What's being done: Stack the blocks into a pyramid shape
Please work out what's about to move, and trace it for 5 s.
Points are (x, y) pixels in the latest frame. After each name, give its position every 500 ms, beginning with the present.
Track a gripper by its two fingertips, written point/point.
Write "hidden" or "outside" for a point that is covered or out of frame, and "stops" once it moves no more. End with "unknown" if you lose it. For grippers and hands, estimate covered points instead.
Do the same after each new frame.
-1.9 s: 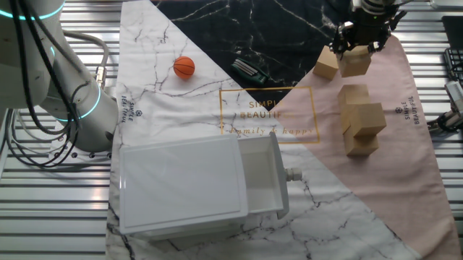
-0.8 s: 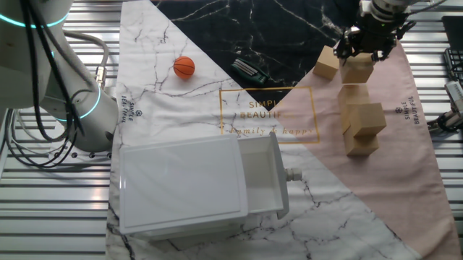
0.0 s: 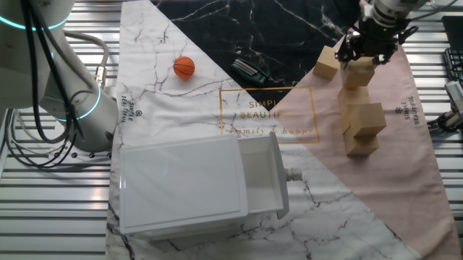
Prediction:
wooden cube: (358, 72) (359, 76) (360, 80) (361, 83) (361, 86) (362, 89) (362, 91) (362, 93) (362, 95) stops
gripper: (343, 70)/(366, 71) (344, 74)/(367, 76) (345, 78)/(368, 80) (346, 81)/(369, 83) (346, 84)/(369, 85) (347, 87)/(370, 88) (347, 88)/(370, 90) (347, 91)/(370, 92) (347, 92)/(371, 94) stops

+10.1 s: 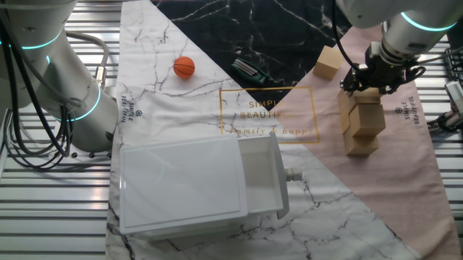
gripper: (348, 96)/(372, 98) (349, 96)/(372, 98) (349, 96)/(372, 98) (349, 96)/(372, 98) (349, 96)/(372, 98) (349, 97)/(372, 98) (346, 96)/(375, 98) (347, 93)/(378, 95) (351, 87)/(382, 89) (357, 75)/(388, 80) (355, 67)/(386, 74)

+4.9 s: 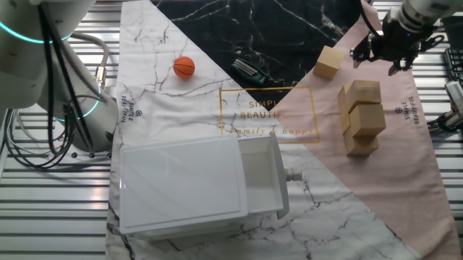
gripper: (355, 67)/(385, 74) (357, 69)/(387, 75) (357, 69)/(383, 75) (359, 78)/(370, 80) (362, 82)/(362, 82) (359, 84)/(359, 84) (358, 85)/(358, 85) (356, 86)/(356, 86) stops

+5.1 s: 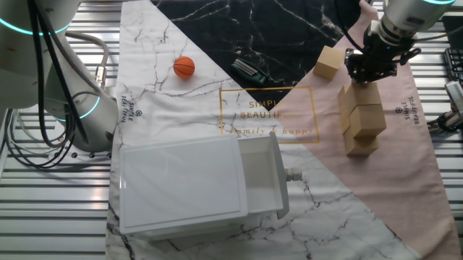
gripper: (353, 86)/(353, 86) (352, 80)/(352, 80) (350, 71)/(350, 71) (349, 68)/(349, 68) (349, 67)/(349, 67) (349, 67)/(349, 67) (345, 64)/(345, 64) (340, 59)/(340, 59) (337, 57)/(337, 57) stops

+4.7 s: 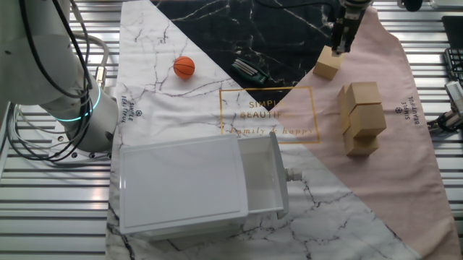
gripper: (334, 57)/(334, 57) (334, 57)/(334, 57) (334, 56)/(334, 59) (335, 54)/(334, 63) (338, 49)/(334, 71) (339, 44)/(334, 73) (337, 46)/(332, 74) (333, 49)/(328, 77) (332, 49)/(327, 77) (332, 50)/(327, 77) (331, 55)/(327, 77)

